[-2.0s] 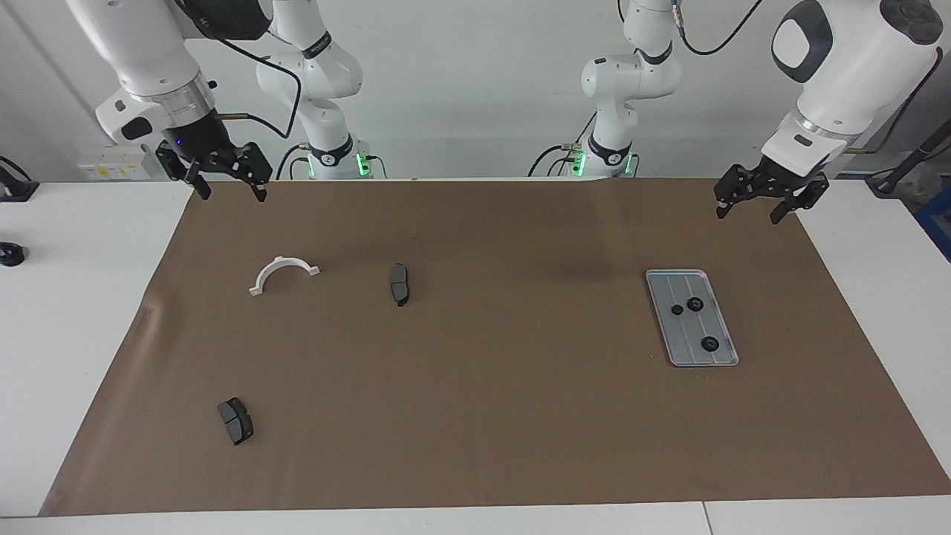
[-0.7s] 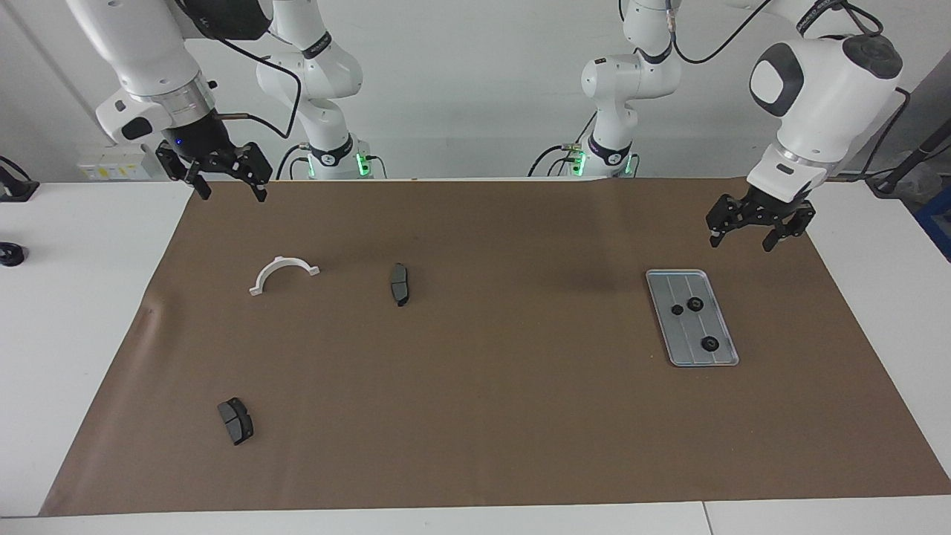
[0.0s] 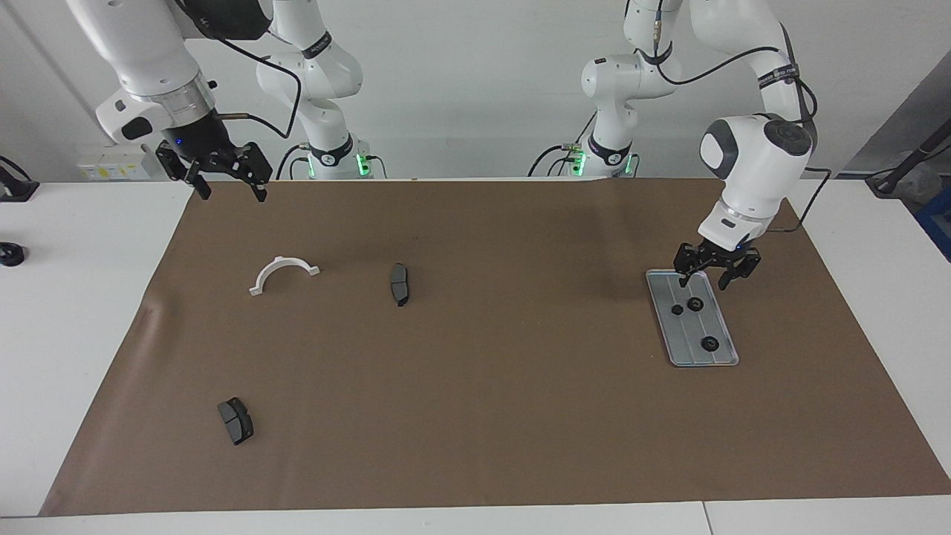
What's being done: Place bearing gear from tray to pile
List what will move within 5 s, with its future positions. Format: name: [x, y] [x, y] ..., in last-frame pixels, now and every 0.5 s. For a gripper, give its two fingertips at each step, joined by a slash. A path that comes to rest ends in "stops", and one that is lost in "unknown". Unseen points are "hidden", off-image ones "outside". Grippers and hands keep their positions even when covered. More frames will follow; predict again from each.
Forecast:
small black bearing gear: [678, 309] [678, 309] [678, 309] [678, 309] [677, 309] [654, 317] [569, 336] [513, 355] [498, 365] stops
robot's left gripper: [684, 285]/[722, 287] [674, 302]/[705, 304] [666, 311]/[696, 314] [668, 313]/[692, 314] [677, 312]/[686, 313] [651, 319]/[662, 321] [558, 338]/[569, 339] [505, 361]/[515, 362] [488, 369]/[512, 370] [512, 352]/[557, 351] [585, 316]/[629, 317]

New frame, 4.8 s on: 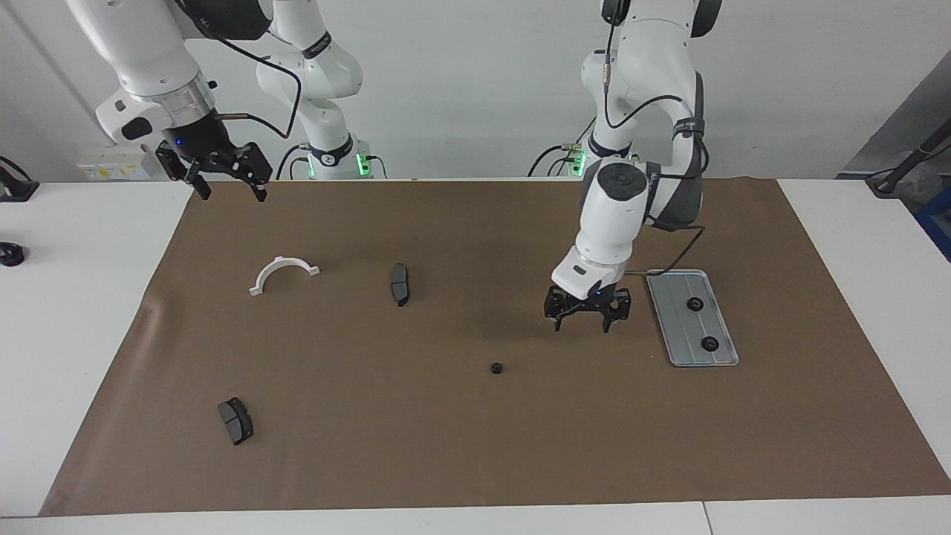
small black bearing gear: [496, 367] [496, 367] [496, 367] [496, 367] [496, 367] [496, 367] [496, 367] [496, 367] [496, 367] [495, 367] [399, 359]
black bearing gear: [694, 305] [694, 305] [694, 305] [694, 305] [694, 305] [694, 305] [698, 306] [691, 311] [648, 315] [620, 324] [563, 338]
robot's left gripper: [560, 328]/[604, 329] [639, 304]/[684, 305] [678, 311]/[719, 309] [685, 308]/[722, 306] [682, 306]/[710, 305] [683, 306]/[704, 304] [695, 308]/[709, 308] [688, 312]/[704, 314] [641, 315]/[658, 317] [615, 325]/[632, 327] [556, 338]/[572, 340]
robot's right gripper: [209, 195]/[261, 198] [209, 195]/[261, 198] [209, 195]/[261, 198] [201, 196]/[254, 198] [265, 263]/[318, 261] [380, 336]/[427, 334] [468, 373]/[513, 366] [478, 377]/[516, 369] [484, 374]/[505, 370] [489, 374]/[499, 372] [418, 371]/[430, 371]

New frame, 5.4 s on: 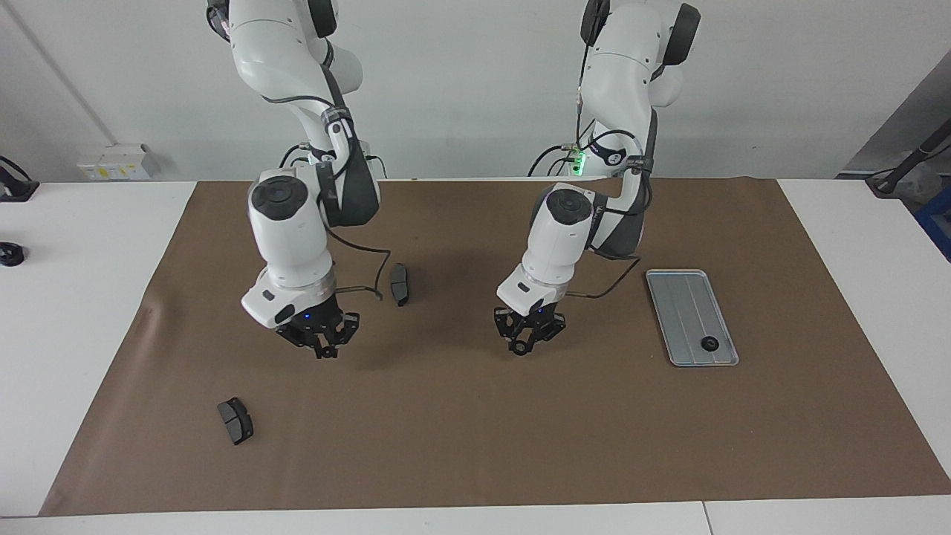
small black bearing gear: [327, 352] [304, 364] [313, 384] stops
black bearing gear: [520, 348] [499, 349] [486, 352] [486, 352] [486, 352] [486, 352] [486, 352] [486, 352] [485, 352] [439, 351] [331, 344]
black bearing gear: [710, 343] [710, 343] [710, 343] [710, 343] [710, 343] [710, 343] [710, 343] [710, 343] [709, 344] [688, 342] [609, 341]
robot's left gripper: [511, 348]/[527, 350] [491, 350]/[507, 351] [473, 344]/[496, 345] [500, 343]/[542, 344] [610, 331]/[653, 330] [692, 337]/[735, 335] [703, 343]/[743, 340] [698, 345]/[729, 342] [704, 346]/[719, 345] [699, 343]/[715, 343] [603, 340]/[620, 341]
robot's right gripper: [320, 355]/[332, 354] [299, 368]/[311, 367] [307, 388]/[318, 388] [295, 387]/[339, 384] [407, 363]/[452, 356] [467, 358]/[508, 348] [473, 361]/[500, 353] [477, 357]/[503, 350] [478, 358]/[492, 354] [447, 360]/[463, 356] [305, 345]/[323, 343]

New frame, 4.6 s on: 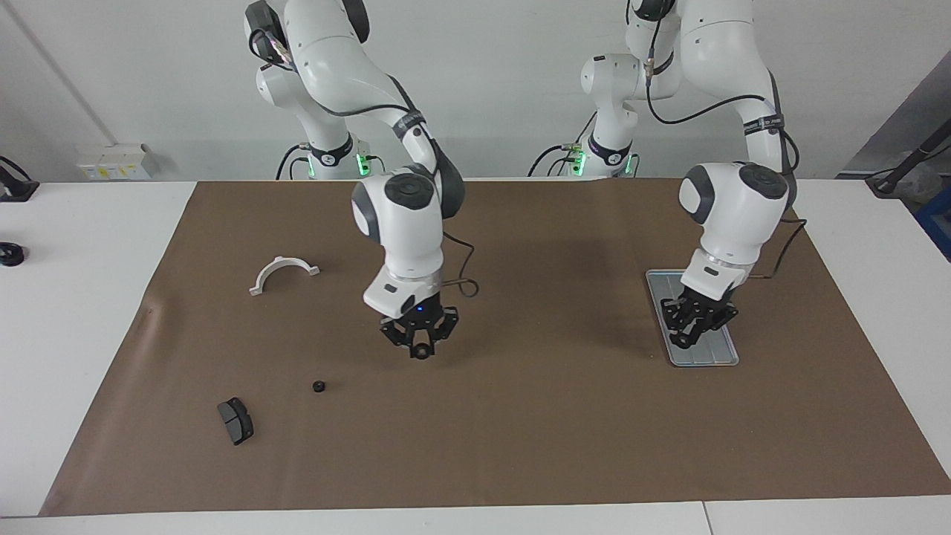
black bearing gear: [422, 351] [299, 341] [268, 345] stops
black bearing gear: [681, 340] [584, 342] [521, 355] [491, 362] [477, 364] [477, 364] [477, 364] [477, 364] [477, 364] [476, 363] [428, 351]
robot's left gripper: [677, 342]/[693, 342] [576, 342]/[592, 344] [512, 357]/[528, 358] [483, 363]/[499, 364] [456, 348]/[491, 353] [496, 350]/[539, 353] [596, 307]/[641, 311] [688, 267]/[735, 271] [725, 237]/[776, 240] [726, 216]/[778, 219] [723, 202]/[776, 207]
robot's right gripper: [414, 355]/[431, 352] [284, 345]/[302, 342] [258, 347]/[275, 345] [242, 351]/[282, 346] [246, 343]/[294, 341] [337, 342]/[384, 339] [432, 360]/[477, 357] [455, 368]/[497, 361] [459, 368]/[485, 363] [467, 366]/[482, 363] [417, 351]/[434, 350]

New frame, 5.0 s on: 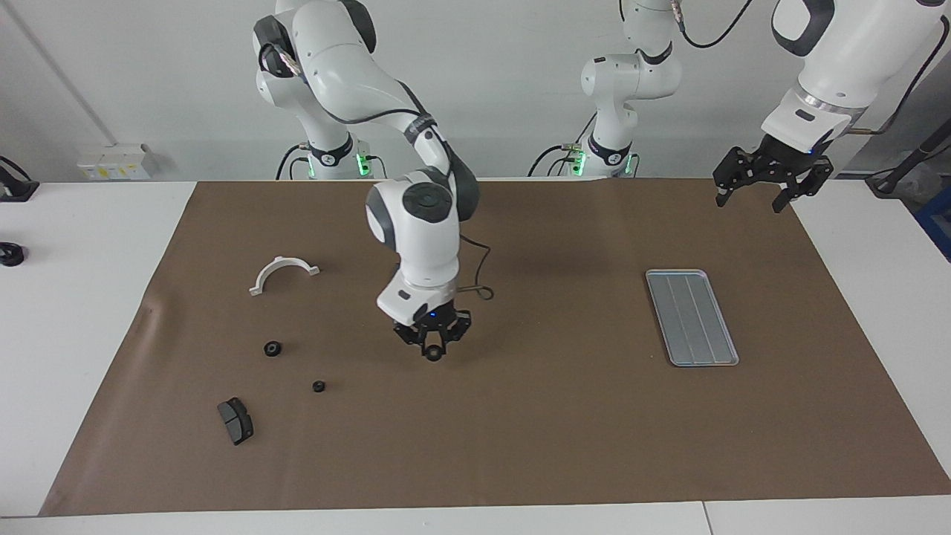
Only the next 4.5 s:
black bearing gear: [434, 352] [344, 331] [316, 324] stops
robot's right gripper: [426, 353]/[443, 351] [313, 322]/[330, 321] [304, 323]/[320, 322] [306, 324]/[331, 324] [256, 318]/[301, 321] [198, 250]/[248, 256] [163, 198]/[214, 207] [178, 207]/[229, 214] [179, 202]/[230, 209] [178, 201]/[232, 204]

